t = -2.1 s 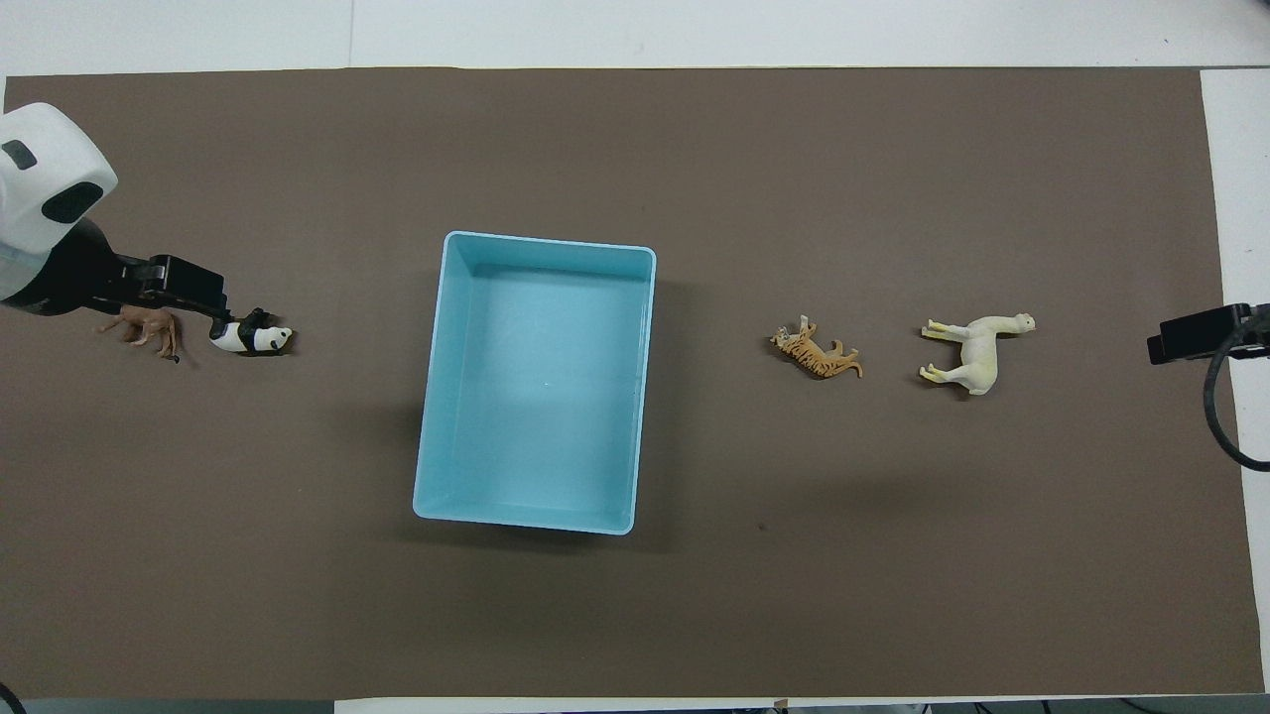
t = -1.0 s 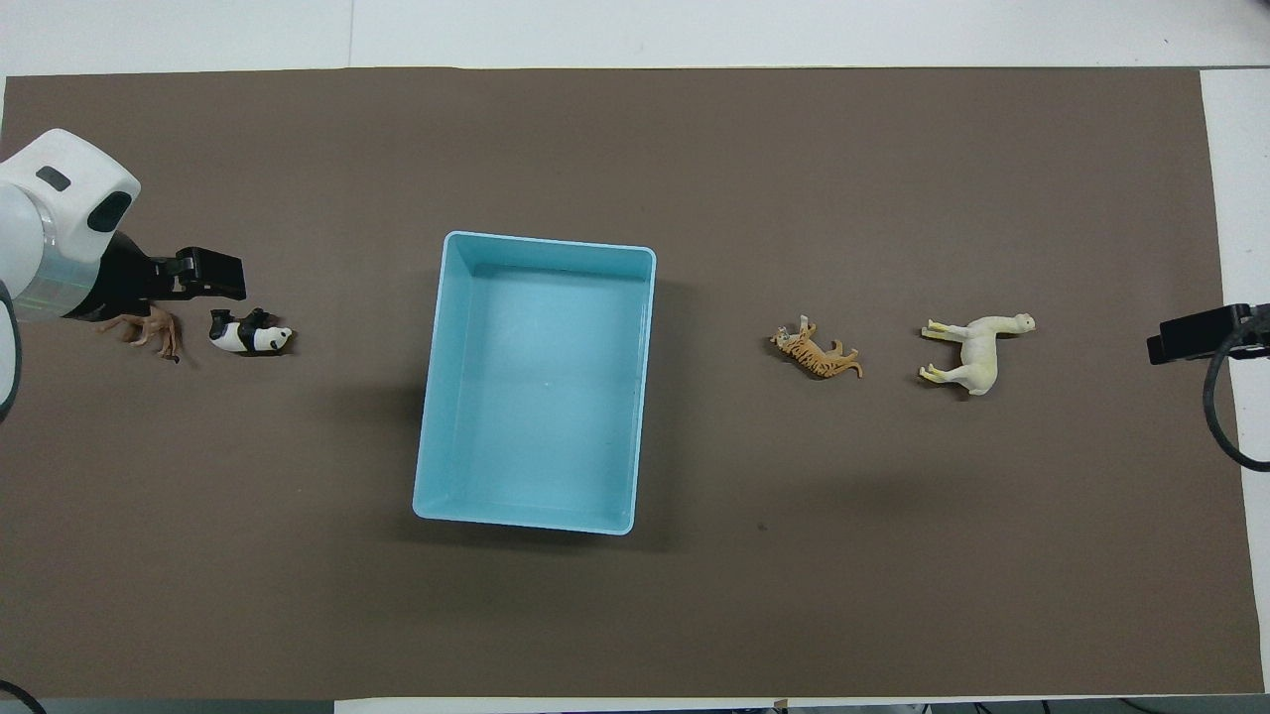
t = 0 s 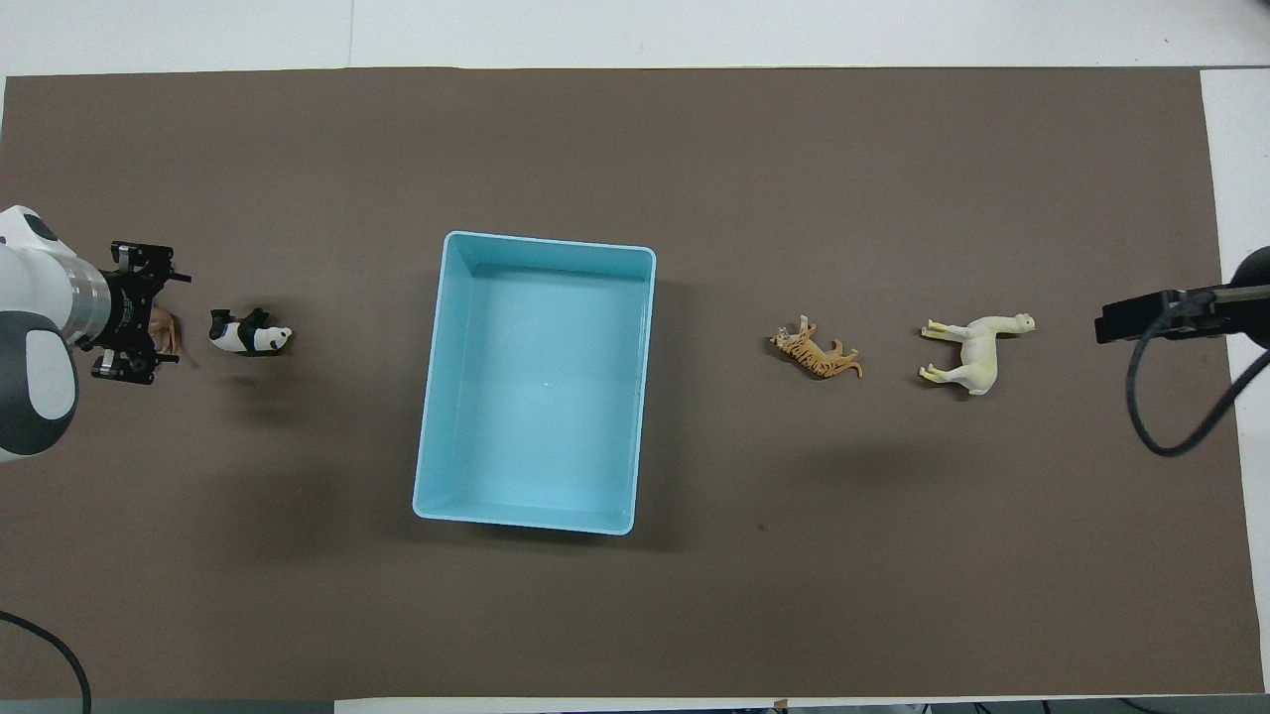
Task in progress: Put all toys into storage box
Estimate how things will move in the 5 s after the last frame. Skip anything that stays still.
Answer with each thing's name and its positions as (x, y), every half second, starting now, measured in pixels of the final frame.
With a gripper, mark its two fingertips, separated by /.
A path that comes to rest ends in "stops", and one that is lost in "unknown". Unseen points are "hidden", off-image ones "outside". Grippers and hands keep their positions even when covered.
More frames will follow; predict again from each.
black and white toy panda: (252, 335) (252, 335) (251, 335) (243, 328) (279, 309) (444, 299) (530, 367) (518, 359) stops
cream toy llama: (976, 351) (976, 351) (976, 351) (976, 351) (976, 351) (976, 351) (976, 351) (972, 349) (976, 343) (967, 308) (759, 280)
robot's left gripper: (178, 281)/(169, 353) (226, 298)/(227, 365) (236, 307)/(238, 374) (235, 328)/(235, 349) (245, 294)/(243, 306) (441, 291)/(437, 304) (516, 339)/(500, 383) (420, 296)/(385, 376) (147, 286)/(89, 357) (106, 279)/(44, 331) (99, 303)/(37, 347)
robot's right gripper: (1190, 320)/(1090, 326) (1075, 319)/(993, 324) (1056, 330)/(978, 333) (1041, 329)/(966, 324) (1031, 332)/(957, 324) (1013, 354)/(943, 342) (1002, 355)/(950, 346) (987, 353)/(960, 348) (992, 346)/(966, 341) (1026, 290)/(997, 285) (785, 285)/(755, 272)

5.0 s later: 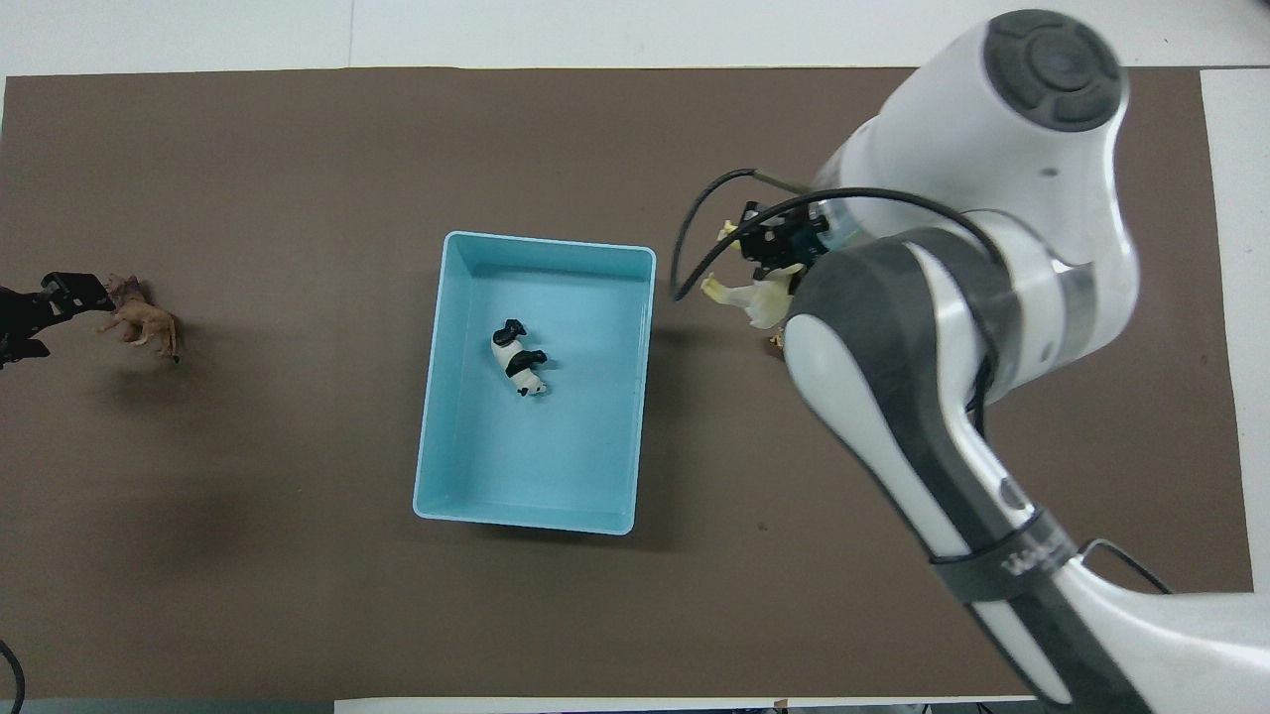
brown toy lion: (143, 321) (143, 321) (143, 321) (142, 322) (140, 323) (142, 319) (150, 297) (237, 270) (426, 294) (520, 328) (547, 329)
cream toy llama: (766, 278) (639, 325) (543, 380) (575, 412) stops
robot's left gripper: (96, 304)/(35, 347) (116, 290)/(63, 336) (135, 292)/(87, 341) (142, 296)/(95, 344) (146, 297)/(105, 340) (148, 299)/(116, 332) (148, 271)/(112, 303) (297, 242)/(260, 284) (481, 279)/(448, 322) (496, 289)/(448, 352) (326, 274)/(253, 332)
robot's right gripper: (799, 280)/(770, 268) (613, 330)/(583, 316) (572, 376)/(525, 355) (711, 322)/(628, 282) (867, 257)/(784, 263) (853, 273)/(792, 320) (855, 275)/(811, 334) (841, 283)/(800, 342) (834, 290)/(794, 348) (833, 299)/(795, 354) (819, 313)/(803, 337)

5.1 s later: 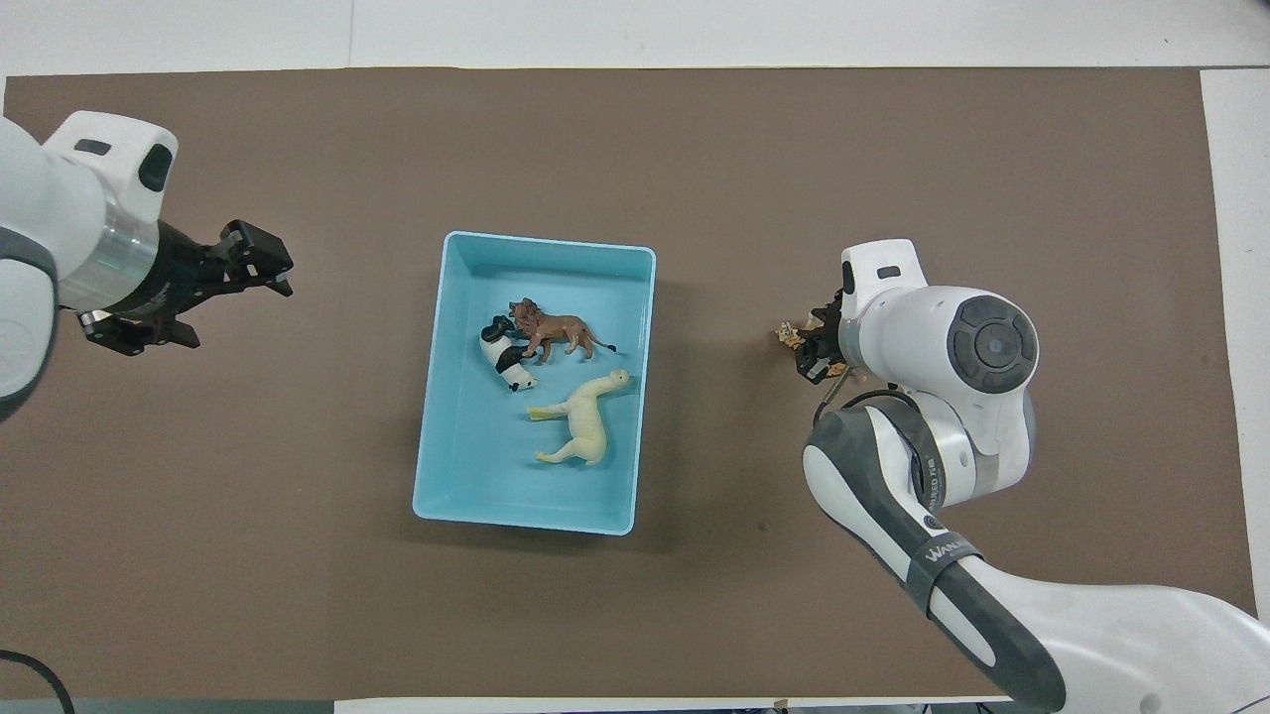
robot's left gripper: (284, 284)/(201, 334) (194, 320)/(97, 341) (192, 371)/(93, 381) (199, 348)/(100, 356) (200, 340)/(101, 348) (205, 344)/(107, 351) stops
robot's right gripper: (818, 314)/(804, 333) (820, 316)/(805, 335) (813, 329)/(813, 329) (814, 327)/(812, 329) (838, 316)/(796, 360) (844, 326)/(794, 372) (845, 330)/(794, 374) (841, 310)/(793, 360) (834, 308)/(798, 366) (834, 323)/(807, 382) (824, 332)/(813, 354)

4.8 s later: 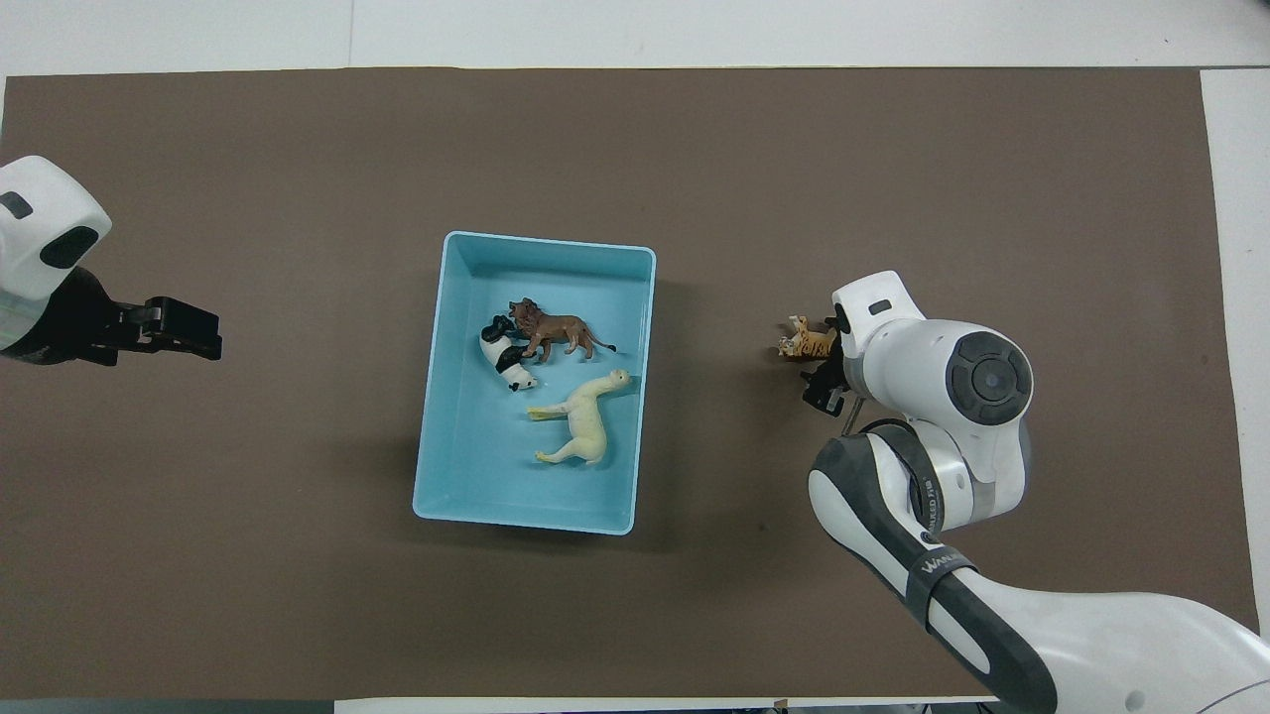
orange toy tiger: (820, 343) (816, 334) (767, 292) (629, 329) (548, 351) (540, 389) stops
robot's right gripper: (829, 325)/(810, 366) (824, 326)/(813, 348) (770, 303)/(747, 316) (627, 355)/(598, 353) (553, 381)/(502, 366) (672, 325)/(585, 316) (908, 275)/(816, 280) (1054, 315)/(955, 307) (1128, 304)/(1030, 301) (1154, 296)/(1052, 294) (1174, 297)/(1070, 301)

